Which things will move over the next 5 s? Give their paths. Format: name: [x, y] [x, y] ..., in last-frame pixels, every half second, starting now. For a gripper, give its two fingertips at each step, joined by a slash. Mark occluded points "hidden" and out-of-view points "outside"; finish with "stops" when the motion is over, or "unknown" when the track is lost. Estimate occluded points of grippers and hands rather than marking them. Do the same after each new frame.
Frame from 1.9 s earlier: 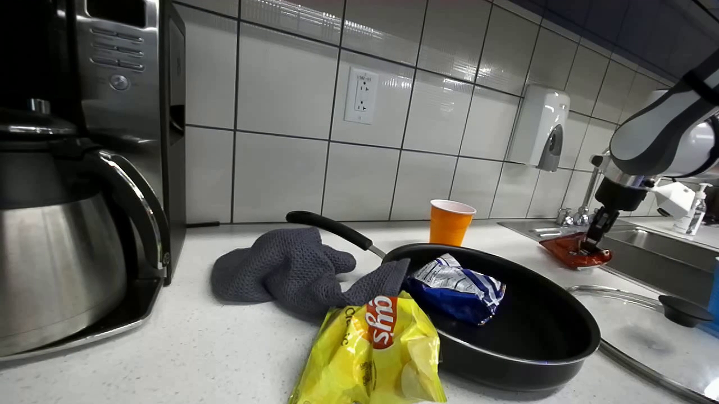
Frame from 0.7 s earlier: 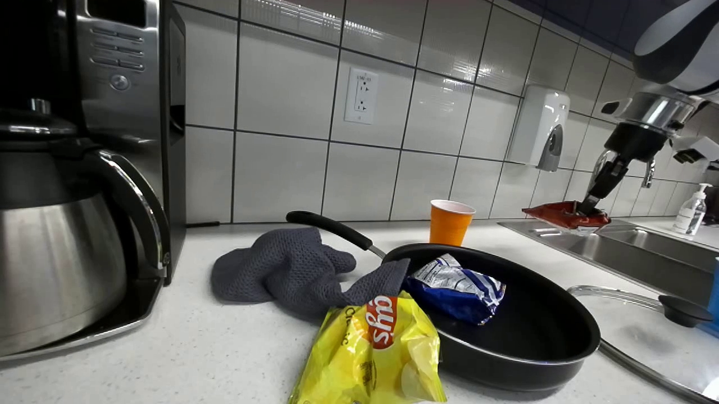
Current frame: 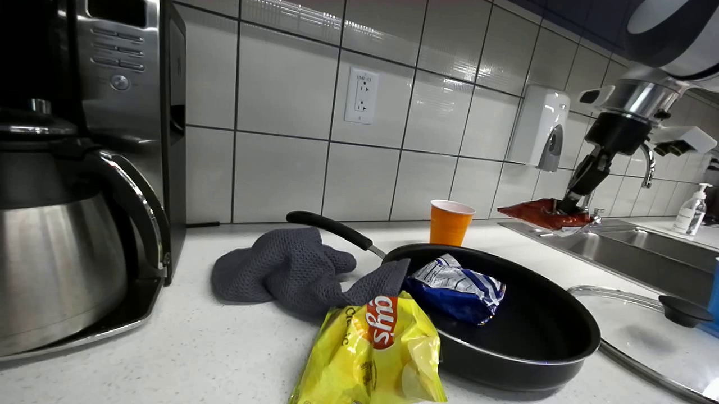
red chip bag: [547, 217] [536, 212] [531, 217] [521, 233] [515, 245] [512, 251] [502, 263] [493, 271] [488, 272] [491, 265] [505, 262]
gripper: [564, 210]/[564, 211] [553, 206]/[553, 207] [550, 210]/[550, 210] [536, 224]/[536, 224] [530, 239]/[530, 239] [527, 241]/[526, 241] [512, 251]/[512, 251] [494, 270]/[494, 270] [487, 270]/[487, 270] [495, 252]/[494, 252] [509, 244]/[509, 244]

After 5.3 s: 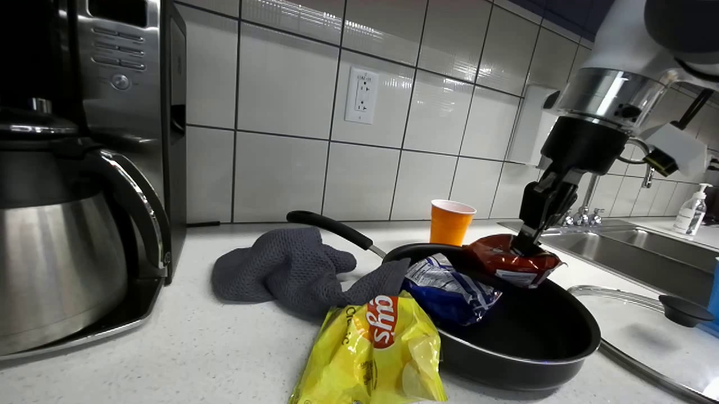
red chip bag: [513, 260] [527, 278] [533, 291] [538, 302] [538, 310] [537, 318] stops
gripper: [520, 249]/[520, 250] [536, 266]/[536, 266] [542, 279]/[542, 279] [543, 291]/[543, 292] [545, 292]/[543, 293] [546, 270]/[530, 279] [547, 254]/[521, 264] [536, 238]/[510, 246] [511, 222]/[487, 231] [485, 215]/[464, 226] [457, 227]/[452, 254]

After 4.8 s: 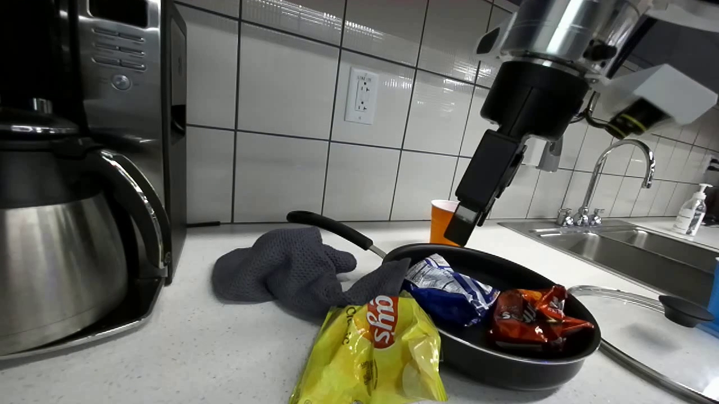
gripper: [469, 221]/[456, 240] [448, 236]/[451, 271] [448, 236]/[452, 273] [448, 237]/[452, 273] [448, 238]/[452, 275] [431, 244]/[435, 284] [403, 248]/[414, 291] [384, 263]/[404, 310] [377, 278]/[399, 328] [369, 278]/[389, 327] [370, 284]/[391, 333]

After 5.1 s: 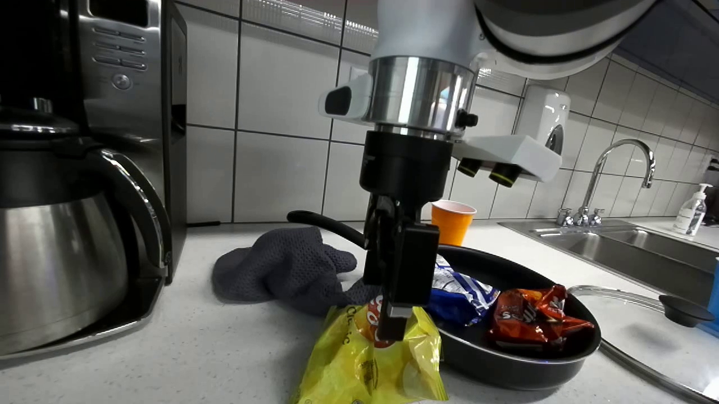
yellow Lay's chip bag: [371, 357] [376, 356] [382, 345] [385, 294] [388, 244] [430, 233] [477, 255] [504, 273] [507, 286] [497, 298] [481, 300]
gripper: [369, 283]/[390, 332] [371, 300]/[380, 326] [374, 311]/[374, 311] [371, 277]/[371, 277] [389, 209]/[389, 209] [434, 199]/[434, 199] [489, 231]/[489, 231] [510, 241]/[510, 241] [510, 256]/[510, 256] [501, 269]/[501, 270] [482, 274]/[481, 274]

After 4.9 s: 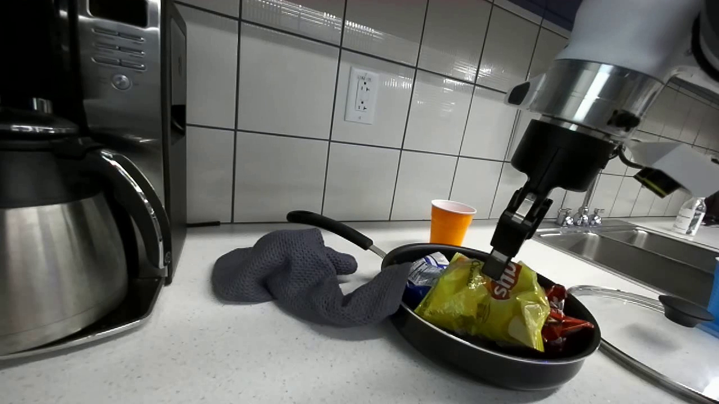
yellow Lay's chip bag: [486, 301] [468, 300] [461, 301] stops
gripper: [489, 273]/[489, 273] [461, 279]/[461, 280] [454, 283]/[454, 283] [456, 281]/[453, 285] [470, 215]/[463, 234] [497, 192]/[491, 219] [548, 195]/[542, 220] [609, 204]/[600, 227] [669, 217]/[655, 236] [671, 216]/[657, 236] [683, 222]/[663, 239]

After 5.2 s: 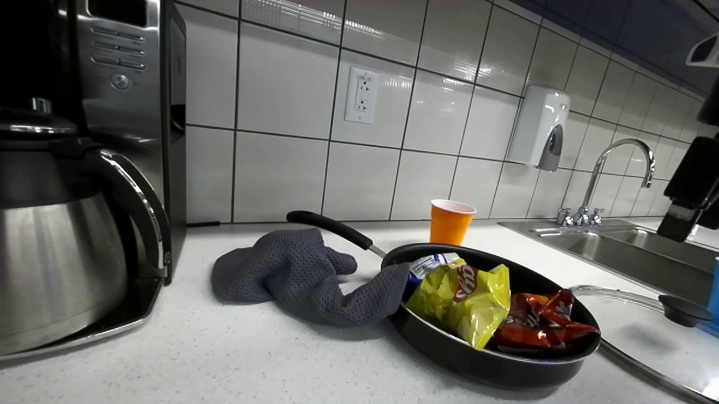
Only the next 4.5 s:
gripper: [697, 224]/[671, 238] outside/[681, 240] [703, 246]/[661, 247] [700, 274]/[653, 274] [705, 298]/[656, 296] [712, 310]/[660, 308] [716, 313]/[664, 311] [718, 316]/[665, 314] [715, 313]/[665, 314] [714, 312]/[664, 313]

